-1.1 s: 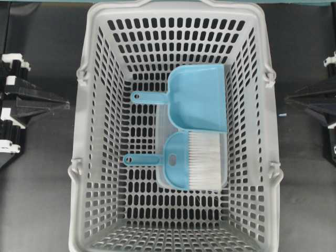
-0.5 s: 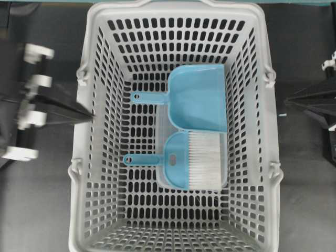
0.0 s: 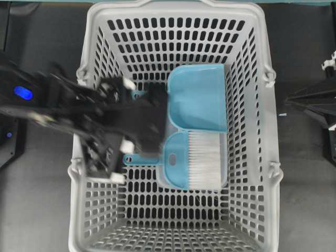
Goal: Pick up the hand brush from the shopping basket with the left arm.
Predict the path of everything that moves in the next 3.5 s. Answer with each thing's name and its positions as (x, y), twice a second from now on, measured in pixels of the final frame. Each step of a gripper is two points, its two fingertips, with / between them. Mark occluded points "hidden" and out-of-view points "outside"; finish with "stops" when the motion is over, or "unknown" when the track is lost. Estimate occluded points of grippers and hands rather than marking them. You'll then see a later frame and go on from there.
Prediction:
blue hand brush: (182, 161) (182, 161) (182, 161) (182, 161) (182, 162) (183, 162) (183, 159) (190, 148)
robot's left gripper: (142, 140)/(141, 144) (148, 151)/(147, 158) (150, 139)/(146, 177) (146, 143)/(143, 179) (149, 145)/(146, 179) (151, 156)/(150, 169) (149, 154)/(147, 167) (151, 142)/(149, 157)

